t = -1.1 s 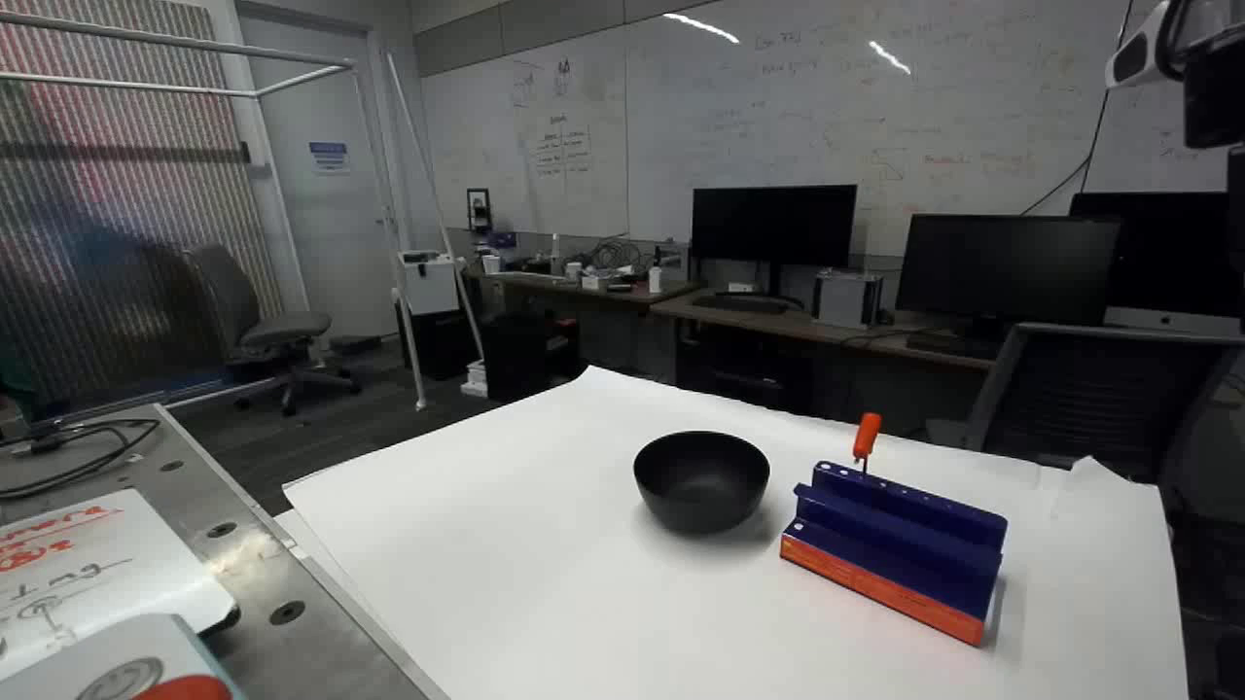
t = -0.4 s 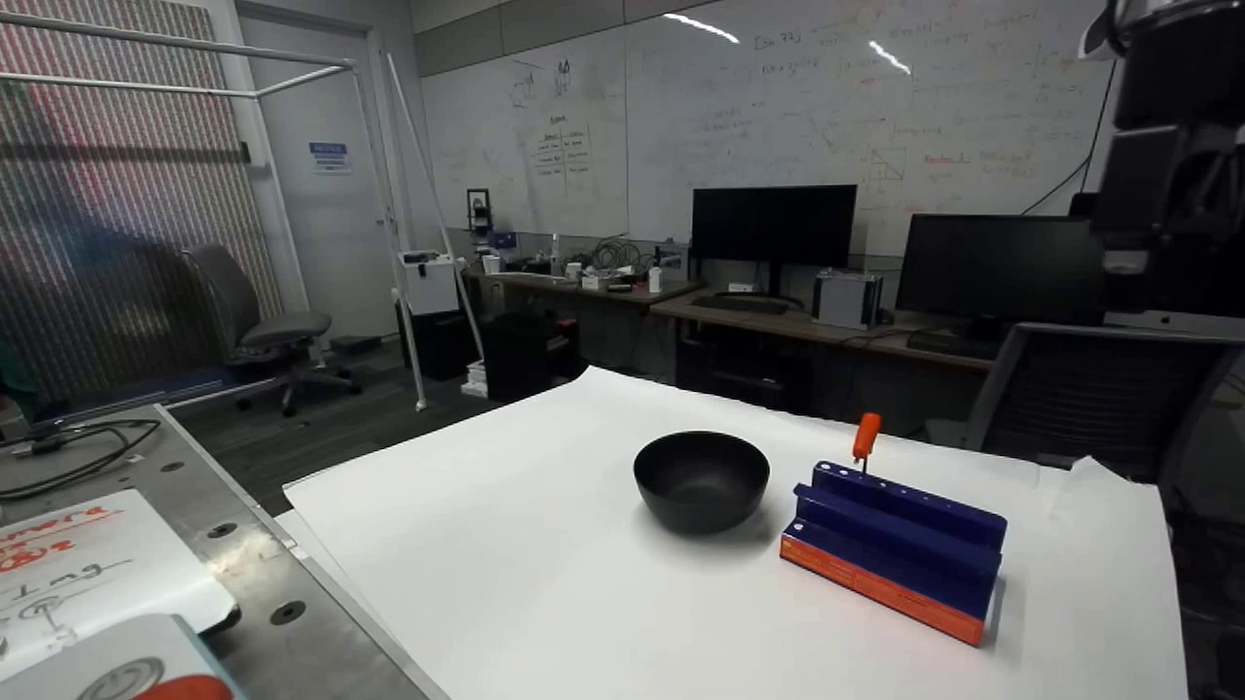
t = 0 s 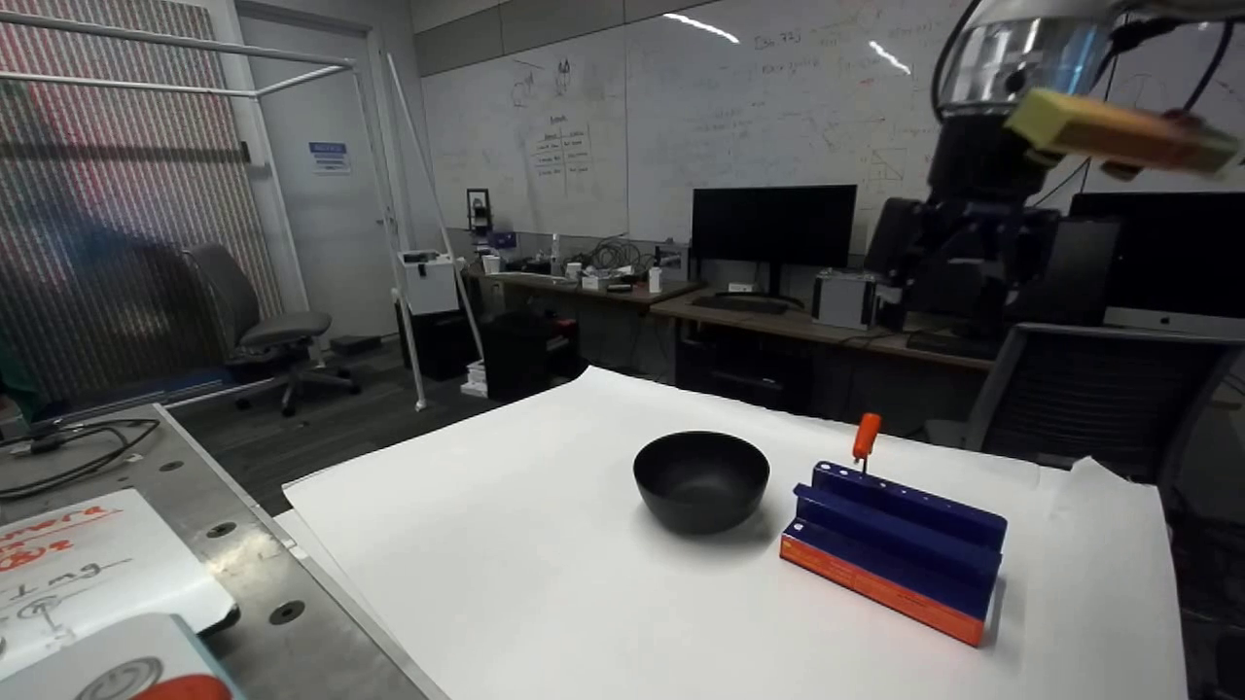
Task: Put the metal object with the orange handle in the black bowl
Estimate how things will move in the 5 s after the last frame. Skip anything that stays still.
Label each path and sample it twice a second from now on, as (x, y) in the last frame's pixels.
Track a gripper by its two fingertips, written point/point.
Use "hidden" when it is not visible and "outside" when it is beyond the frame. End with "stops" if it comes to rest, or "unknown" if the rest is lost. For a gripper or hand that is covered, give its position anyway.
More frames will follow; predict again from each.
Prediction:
orange-handled metal tool: (864, 463) (864, 463) (864, 463) (866, 458) (867, 440) (845, 355) (767, 357) (734, 438) (737, 469) (739, 500) (741, 519)
gripper: (977, 332)/(893, 332) (919, 386)/(834, 388) (912, 423)/(853, 423) (879, 431)/(859, 431) (875, 414)/(856, 414) (866, 308)/(845, 307) (786, 332)/(767, 326) (746, 412)/(730, 406) (732, 438)/(716, 432) (734, 442)/(717, 435) (755, 442)/(701, 416)

